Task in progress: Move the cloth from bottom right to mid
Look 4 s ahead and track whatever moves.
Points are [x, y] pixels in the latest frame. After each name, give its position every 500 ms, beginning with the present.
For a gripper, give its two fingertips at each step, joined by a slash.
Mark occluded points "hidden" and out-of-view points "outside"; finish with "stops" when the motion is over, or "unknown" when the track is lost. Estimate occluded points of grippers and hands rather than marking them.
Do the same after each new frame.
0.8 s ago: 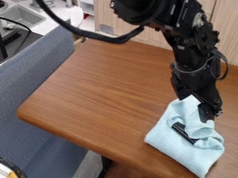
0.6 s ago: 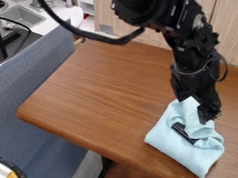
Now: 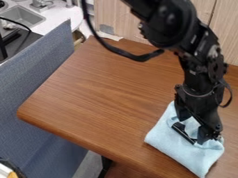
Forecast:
light blue cloth: [186, 136] [185, 137] [183, 134] [176, 122] [169, 105] [166, 104] [163, 103] [161, 101] [161, 101]
black robot gripper: [181, 120]/[200, 144] [184, 128]/[194, 140] [181, 122]/[186, 127] [171, 96]/[175, 100] [160, 81]/[167, 85] [153, 83]/[165, 89] [145, 86]/[162, 93] [139, 85]/[160, 94] [138, 70]/[160, 80]

